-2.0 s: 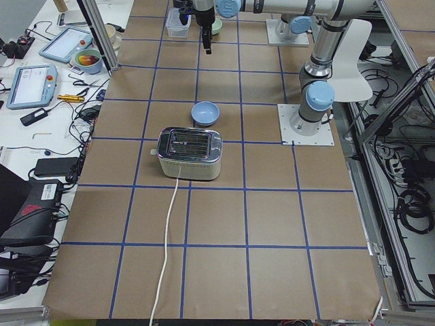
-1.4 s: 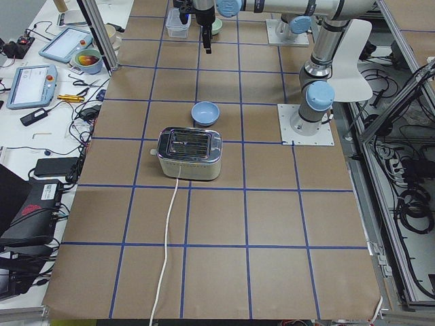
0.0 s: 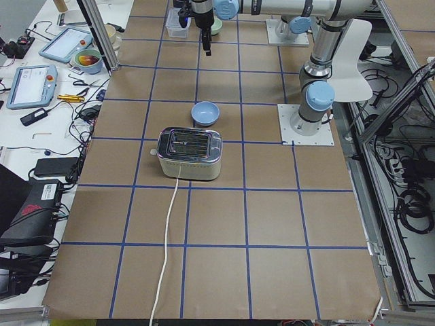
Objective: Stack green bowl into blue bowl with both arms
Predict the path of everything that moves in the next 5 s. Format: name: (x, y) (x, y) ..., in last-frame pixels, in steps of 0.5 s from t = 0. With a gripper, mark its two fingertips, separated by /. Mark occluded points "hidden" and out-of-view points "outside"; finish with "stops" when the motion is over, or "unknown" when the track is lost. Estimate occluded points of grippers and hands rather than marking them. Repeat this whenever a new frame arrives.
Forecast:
blue bowl: (205, 113) (205, 113) (205, 113) (205, 113) (205, 113) (205, 113) (205, 113) (205, 113) (202, 107) (201, 88) (200, 69)
robot's left gripper: (209, 56)/(210, 43) (208, 56)/(208, 42) (202, 67)/(202, 53) (199, 96)/(198, 81) (201, 112)/(198, 98) (204, 122)/(201, 108) (211, 128)/(209, 116) (211, 126)/(210, 122) (204, 115)/(203, 115) (197, 88)/(197, 88) (202, 72)/(201, 71)

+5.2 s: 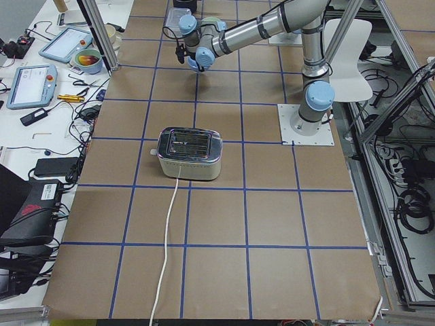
robot's left gripper: (203, 71)/(203, 70) (206, 72)/(206, 71) (206, 71)/(205, 70) (196, 71)/(196, 60) (189, 73)/(190, 60) (191, 74)/(193, 60) stops
robot's right gripper: outside outside outside (209, 4)/outside (209, 18)/(210, 7) (211, 29)/(213, 19) (211, 35)/(214, 24) (211, 35)/(213, 29) (211, 31)/(211, 30) (201, 19)/(201, 19) (196, 25)/(196, 25)

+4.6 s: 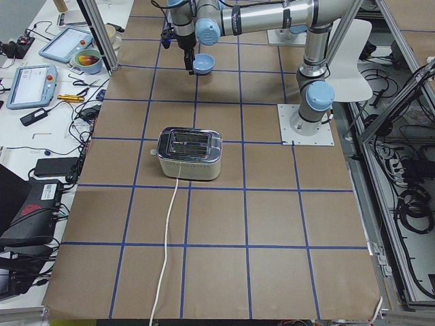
green bowl: hidden hidden hidden hidden (204, 52) (203, 58) (203, 61) stops
robot's left gripper: (192, 75)/(193, 61) (191, 76)/(193, 63) (192, 75)/(194, 62) (194, 74)/(195, 61) (194, 73)/(195, 60) (194, 73)/(195, 60) (194, 74)/(195, 60) (194, 73)/(194, 60) (201, 60)/(200, 48) (211, 53)/(213, 40) (214, 52)/(217, 40)
robot's right gripper: (198, 18)/(198, 18) (196, 29)/(196, 29) (198, 46)/(198, 46) (201, 57)/(201, 56) (203, 61)/(204, 61) (202, 65)/(202, 64) (202, 67)/(205, 58) (201, 44)/(203, 33) (201, 11)/(201, 1) outside outside

